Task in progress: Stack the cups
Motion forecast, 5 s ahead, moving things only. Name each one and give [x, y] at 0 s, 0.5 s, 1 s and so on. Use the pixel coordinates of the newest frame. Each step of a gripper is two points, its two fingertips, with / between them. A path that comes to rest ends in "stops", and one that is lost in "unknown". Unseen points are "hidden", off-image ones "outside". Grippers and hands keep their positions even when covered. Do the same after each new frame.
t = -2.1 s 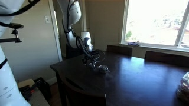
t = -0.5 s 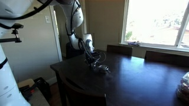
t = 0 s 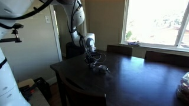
gripper: [90, 66]/[89, 67] [90, 63]/[89, 63] [92, 61]/[91, 61] [98, 63]/[92, 63] [98, 65]/[90, 66] [97, 65]/[89, 67] [96, 65]/[88, 66] [96, 64]/[88, 65] [95, 66]/[88, 67] [95, 66]/[89, 66] [93, 64]/[88, 64]

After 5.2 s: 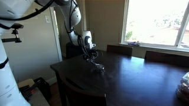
small metal measuring cup: [90, 60] [90, 57] [89, 56] [88, 53] [88, 51] [93, 54] [97, 59] [97, 63] [96, 64] stops
large metal measuring cup: [100, 67] [98, 66] [96, 65] [95, 66] stops
gripper: [93, 62]/[88, 62] [93, 58]/[88, 59] [92, 57]/[87, 57] [90, 55]/[85, 55] [90, 52]/[85, 52] [96, 55]/[90, 55] [101, 59]/[95, 60] [99, 64]/[94, 64] stops

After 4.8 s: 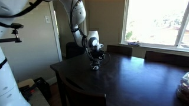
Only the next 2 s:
gripper: [100, 63]/[95, 63] [99, 64]/[93, 64] [99, 64]/[92, 64] [99, 61]/[91, 61] [99, 58]/[91, 59]

